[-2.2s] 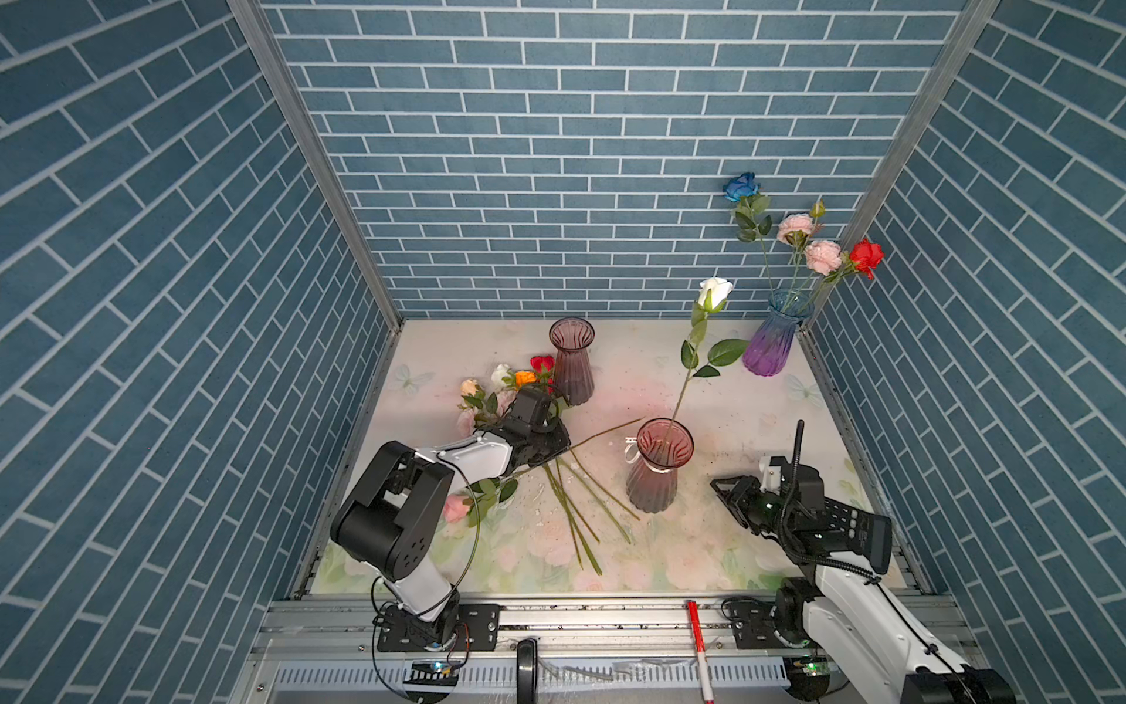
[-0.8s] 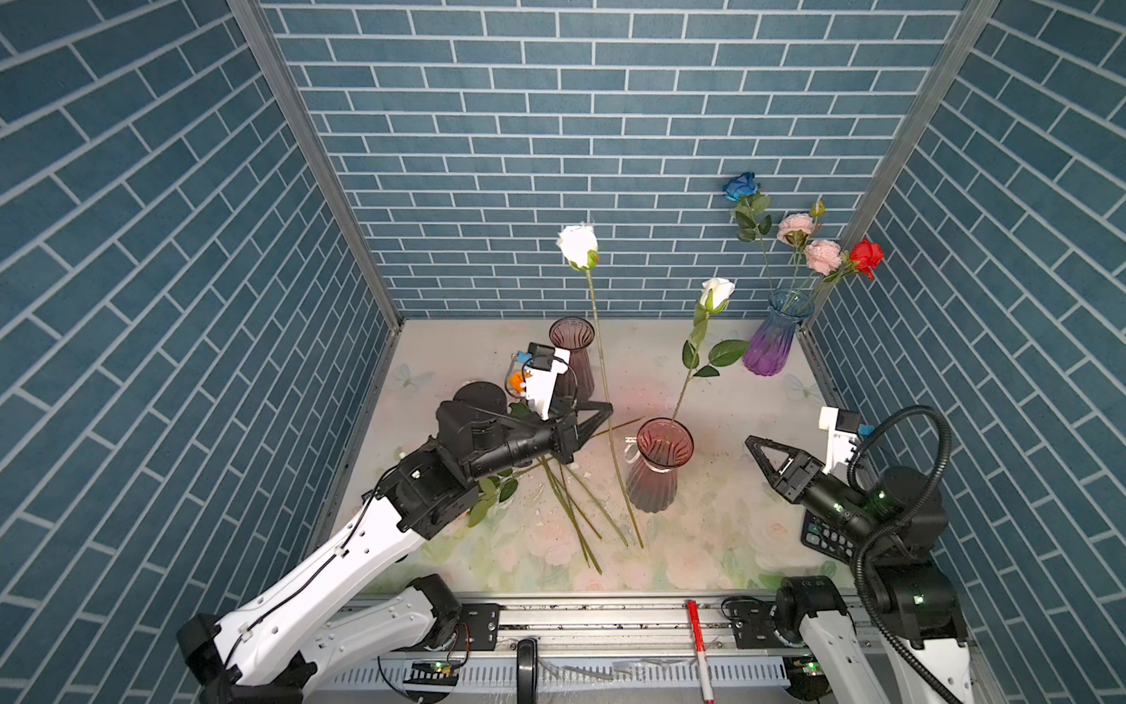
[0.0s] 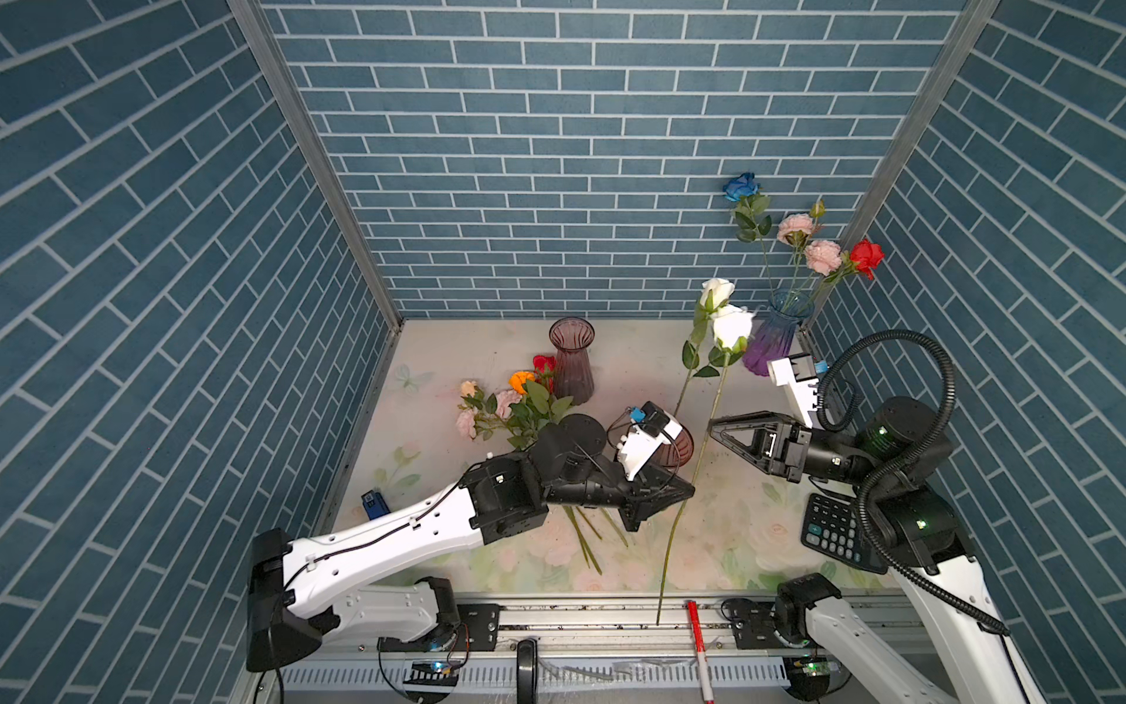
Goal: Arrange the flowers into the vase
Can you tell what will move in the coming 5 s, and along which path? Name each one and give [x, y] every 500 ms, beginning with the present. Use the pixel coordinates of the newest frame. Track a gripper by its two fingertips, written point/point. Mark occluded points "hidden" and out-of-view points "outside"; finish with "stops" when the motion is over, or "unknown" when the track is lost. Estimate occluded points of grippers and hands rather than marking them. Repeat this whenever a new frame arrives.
white rose with bare stem: [704, 440] [707, 445] [699, 438] [708, 446] [745, 377] [760, 308] [738, 311] [695, 339] [642, 370] [634, 377] [632, 378]
robot's left gripper: [692, 490]/[693, 492] [694, 496]/[695, 497] [677, 483]/[678, 484] [699, 499]/[700, 500] [630, 473]/[655, 497] [530, 496]/[568, 511] [517, 496]/[553, 505] [516, 497]/[553, 505] [517, 498]/[554, 506] [524, 498]/[564, 507] [496, 481]/[537, 468]
robot's right gripper: [712, 427]/[710, 423] [712, 425]/[710, 421] [714, 429]/[714, 426] [711, 421]/[711, 419] [717, 387]/[717, 387] [760, 286]/[761, 286] [733, 299]/[734, 299] [683, 342]/[684, 341] [678, 343]/[699, 330] [722, 404]/[743, 400] [707, 483]/[730, 490]

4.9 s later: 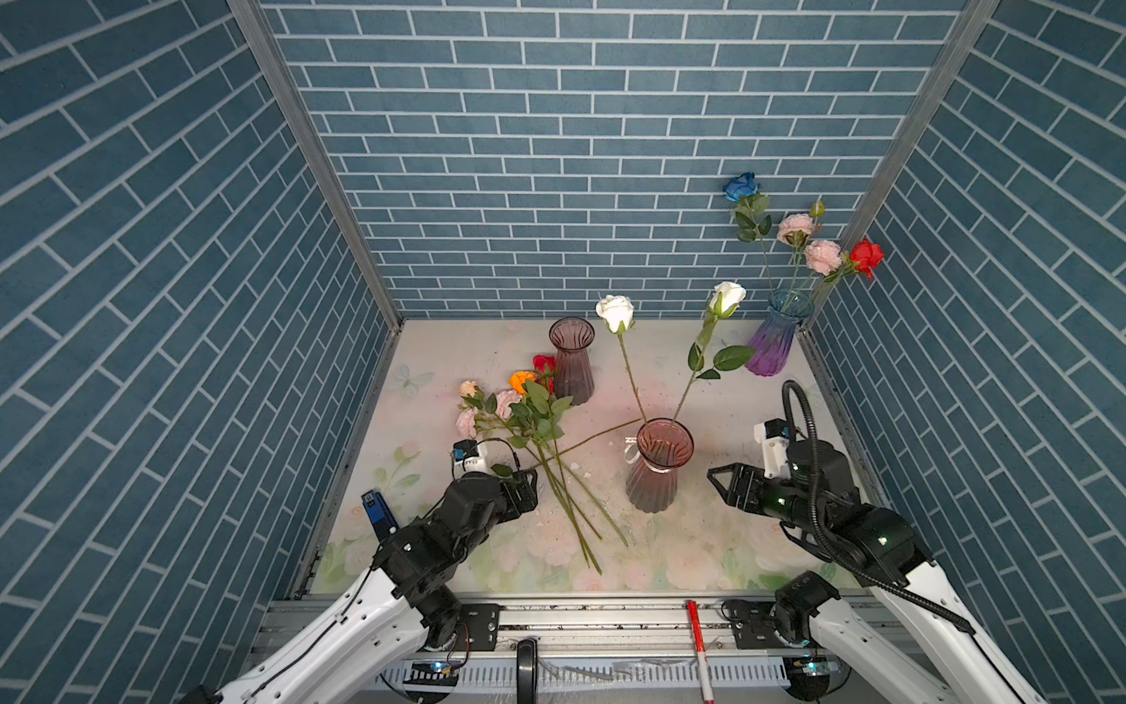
large red rose: [551, 440] [551, 440] [551, 440] [551, 438] [549, 429] [551, 402] [602, 413] [645, 421] [651, 416] stops
robot's left gripper: [495, 486]/[536, 474] [523, 455]/[566, 447] [553, 450]/[565, 449] [549, 449]/[558, 448] [558, 446]/[560, 446] [541, 408]/[542, 408] [570, 415]/[571, 415] [639, 482]/[640, 484] [661, 482]/[662, 483] [650, 470]/[651, 472] [661, 473]/[662, 474]
robot's right gripper: [709, 473]/[732, 479] [716, 490]/[742, 501] [718, 494]/[745, 509] [714, 494]/[737, 511] [713, 494]/[732, 508] [723, 490]/[742, 504] [720, 462]/[737, 469] [692, 441]/[692, 431] [657, 449]/[656, 441] stops

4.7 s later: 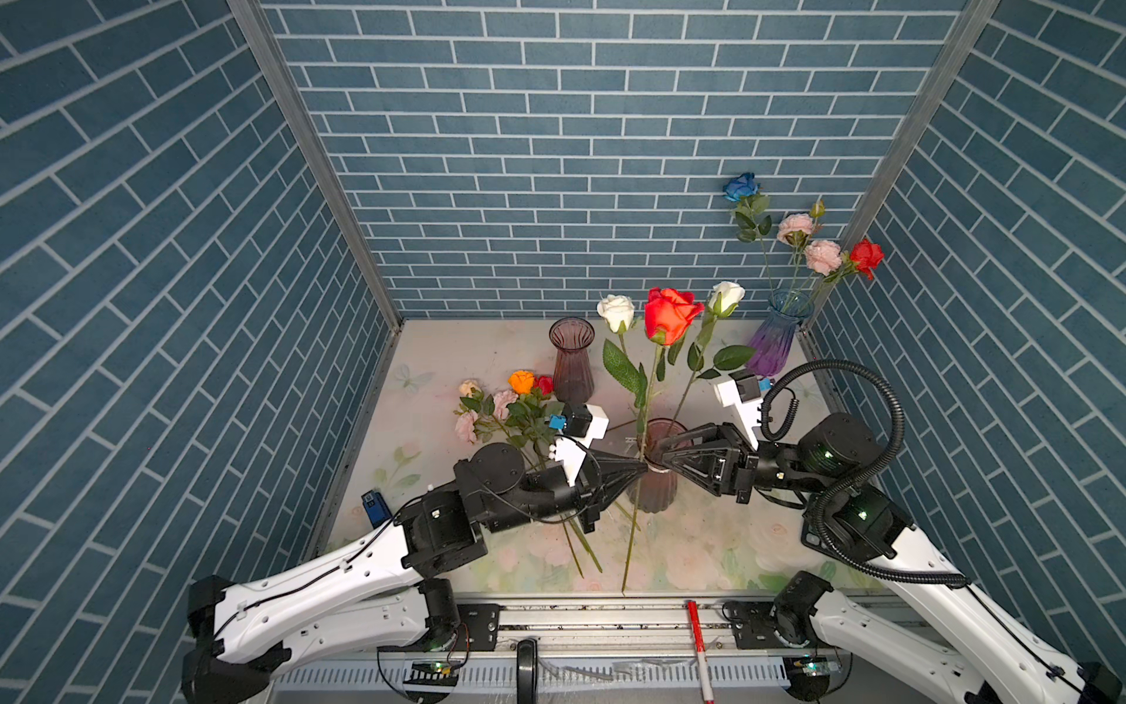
large red rose: [647, 405] [665, 415] [684, 396] [718, 296] [703, 274] [709, 269] [681, 338] [663, 353] [654, 363] stops
robot's left gripper: [646, 466]/[647, 467] [662, 474]/[663, 476] [640, 458]/[666, 494] [549, 486]/[585, 506] [527, 489]/[560, 498] [525, 492]/[562, 501] [528, 492]/[562, 502] [530, 491]/[562, 501] [527, 491]/[558, 499] [535, 490]/[565, 496] [548, 485]/[579, 489]
robot's right gripper: [663, 457]/[659, 446] [659, 455]/[655, 445] [662, 442]/[662, 441] [735, 317]/[736, 316] [697, 310]/[698, 310] [694, 301]/[695, 300] [674, 364]/[675, 364] [661, 373]/[684, 366] [711, 386]/[737, 378] [669, 491]/[694, 470] [680, 450]/[713, 444]

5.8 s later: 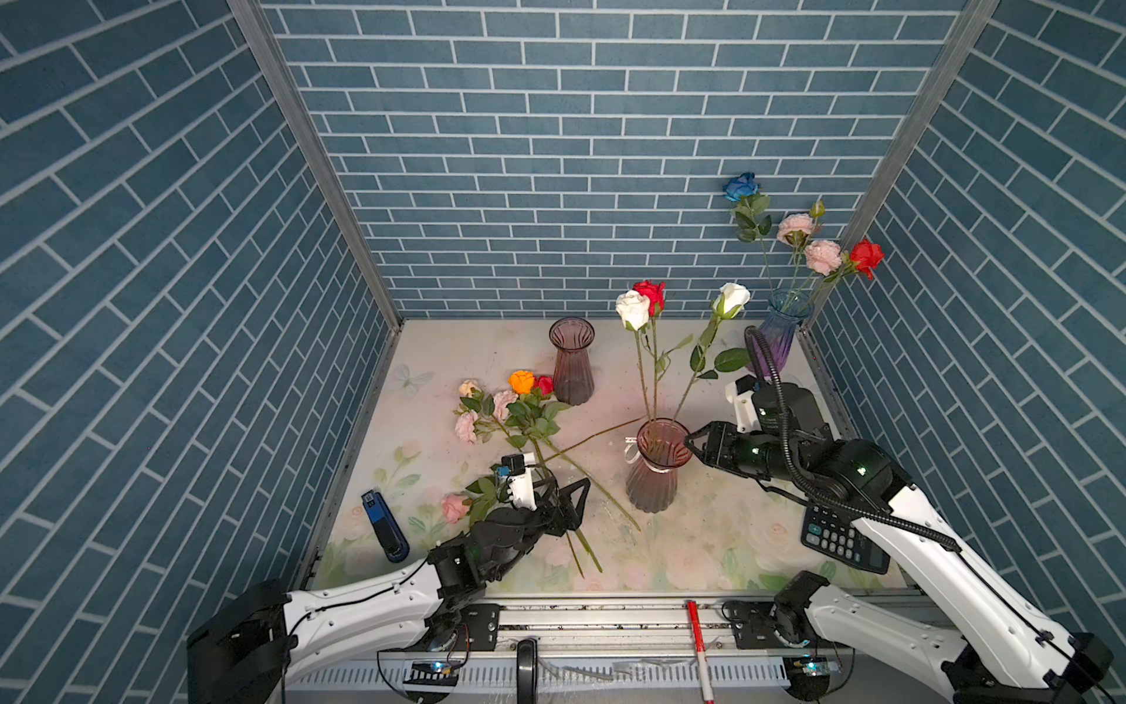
white rose with bare stem: [642, 373] [642, 373] [642, 373] [640, 375] [646, 362] [661, 328] [673, 281] [663, 270] stops
white rose with leaves: [702, 364] [702, 364] [702, 364] [698, 362] [697, 345] [705, 311] [716, 268] [702, 256] [701, 253] [707, 254] [709, 257]
large red rose: [656, 363] [656, 363] [657, 363] [656, 364] [660, 351] [671, 319] [680, 274] [670, 265] [667, 260] [675, 260] [676, 263]
red glass vase with ribbon: [658, 465] [658, 465] [658, 465] [657, 466] [666, 452] [680, 416] [685, 364] [673, 349] stops
robot's left gripper: [557, 479]/[588, 482] [530, 473]/[545, 466] [521, 484]/[535, 477] [519, 488]/[532, 481] [519, 487]/[532, 480] [517, 486]/[531, 479] [523, 481]/[538, 474] stops
robot's right gripper: [686, 440]/[703, 447] [685, 444]/[699, 450] [675, 449]/[687, 453] [682, 446]/[685, 447] [688, 437]/[692, 438] [706, 390]/[709, 392] [704, 340]/[707, 341] [692, 323]/[694, 324] stops

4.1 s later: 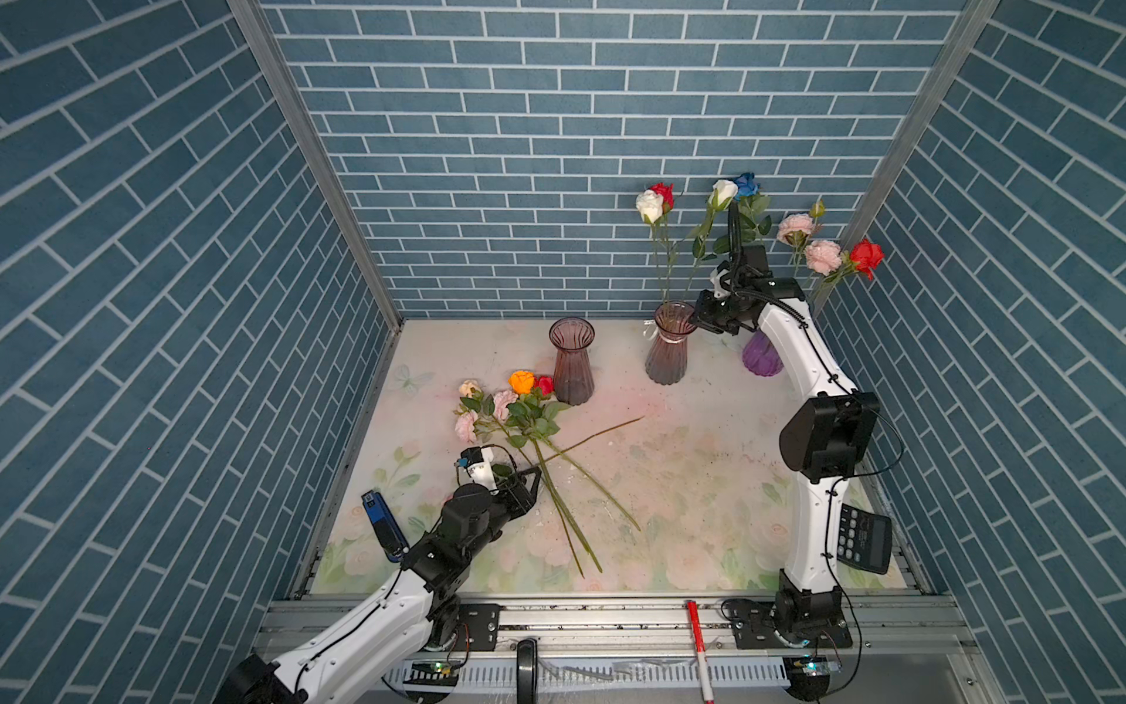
white rose with bare stem: [662, 268] [668, 265] [662, 271] [642, 283] stops
large red rose: [667, 260] [677, 260] [669, 265] [643, 273] [637, 272] [646, 268] stops
robot's right gripper: [687, 319]/[692, 320] [685, 313]/[694, 316] [686, 321]/[692, 323] [684, 323]/[687, 325] [677, 322]/[686, 326] [682, 317]/[698, 324] [766, 281]/[771, 284] [716, 274]/[718, 276] [675, 273]/[677, 275] [685, 294]/[686, 294] [689, 275]/[690, 275]

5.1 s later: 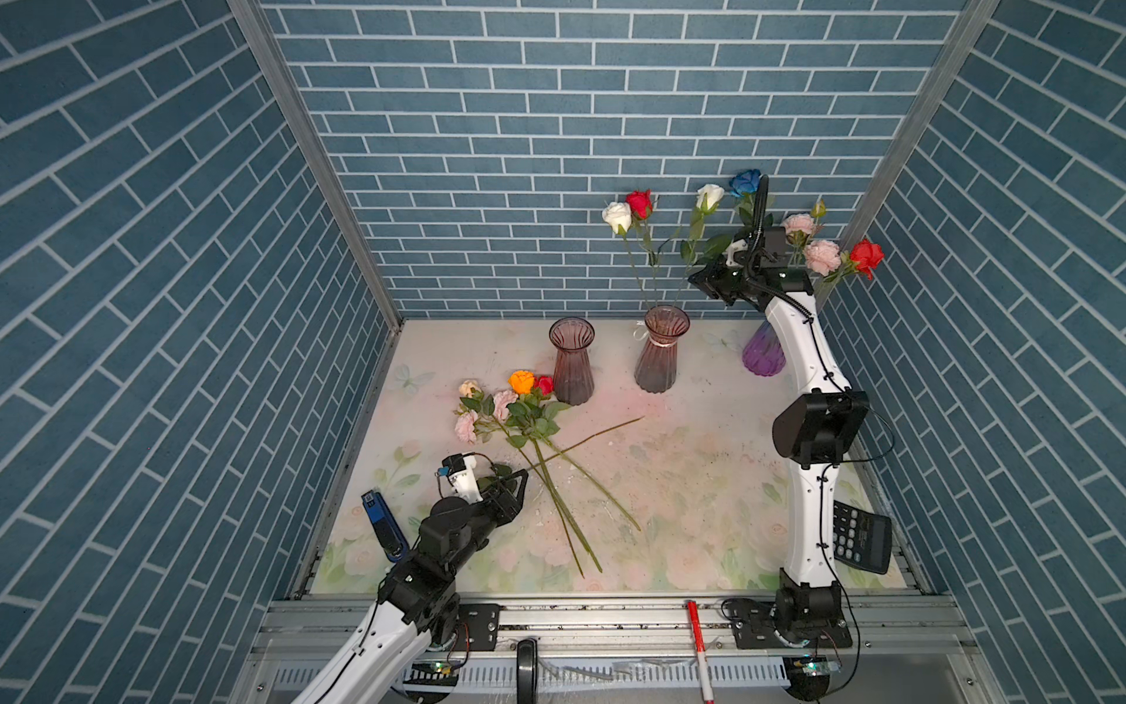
dark purple glass vase: [572, 361] [572, 361] [572, 361] [572, 361] [572, 361] [572, 361] [572, 361] [594, 384] [613, 415] [625, 443] [631, 440]
pink long-stemmed rose: [521, 473] [521, 473] [521, 473] [521, 473] [521, 473] [521, 473] [521, 473] [523, 473] [528, 480] [533, 490] [534, 494]
robot's right gripper: [688, 277]/[688, 277] [674, 275]/[675, 275] [673, 281]/[677, 285] [699, 288]/[705, 291] [595, 333]/[608, 334] [582, 320]/[595, 320] [579, 331]/[587, 331] [590, 343]/[594, 343] [633, 401]/[636, 401] [645, 433]/[648, 433] [650, 424]/[654, 424]

